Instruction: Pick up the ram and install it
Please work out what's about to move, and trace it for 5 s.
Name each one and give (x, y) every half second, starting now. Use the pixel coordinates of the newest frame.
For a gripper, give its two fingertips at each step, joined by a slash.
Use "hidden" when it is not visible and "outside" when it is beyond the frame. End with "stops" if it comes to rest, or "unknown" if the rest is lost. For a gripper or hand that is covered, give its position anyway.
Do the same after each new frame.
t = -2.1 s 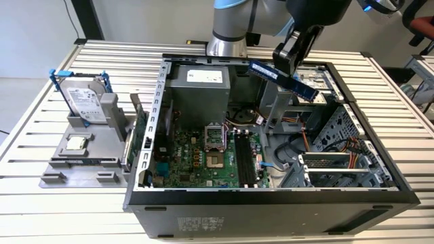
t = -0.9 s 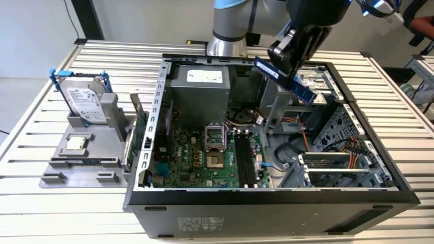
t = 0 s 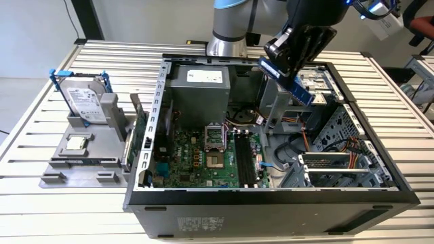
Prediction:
blue RAM stick: (286, 81) (287, 82) (287, 82) (288, 83) (288, 83) (287, 84) (287, 85) (286, 85) (286, 86) (285, 88) (283, 91)

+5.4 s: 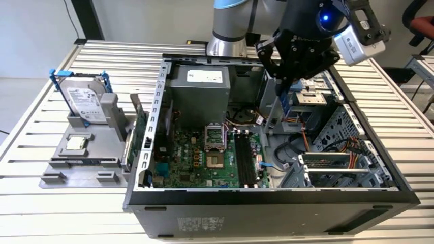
blue RAM stick: (282, 94) (280, 96) (279, 99) (278, 101) (277, 103) (276, 106) (274, 109) (273, 113) (272, 115) (270, 119) (269, 122)
gripper: (281, 92)/(281, 92) (279, 95)/(279, 95) (278, 99)/(278, 99) (278, 100)/(278, 100) (277, 102)/(277, 102) (276, 105)/(276, 105) (274, 108)/(274, 108) (273, 112)/(273, 112) (272, 114)/(272, 114) (269, 117)/(269, 117) (267, 120)/(267, 120)

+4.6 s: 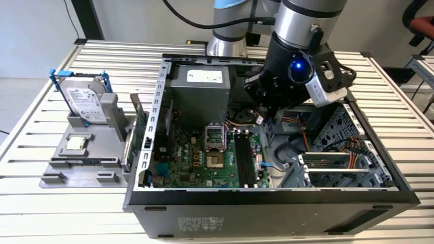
blue RAM stick: (269, 119) (268, 122) (268, 125) (267, 128) (266, 131) (265, 134) (263, 137) (260, 139) (259, 142) (258, 146) (257, 149)
gripper: (268, 117)/(268, 117) (267, 121)/(267, 121) (266, 126)/(266, 126) (266, 130)/(266, 130) (266, 130)/(266, 130) (265, 133)/(265, 133) (262, 135)/(262, 135) (259, 138)/(259, 138) (258, 140)/(258, 140) (257, 143)/(257, 143) (257, 145)/(257, 145)

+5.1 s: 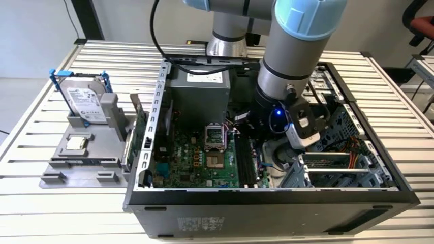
blue RAM stick: (256, 149) (257, 150) (257, 152) (257, 153) (257, 154) (257, 155) (256, 157) stops
gripper: (257, 146)/(257, 146) (257, 147)/(257, 147) (257, 148)/(257, 148) (257, 149)/(257, 149) (256, 150)/(256, 150) (255, 151)/(255, 151) (255, 153)/(255, 153) stops

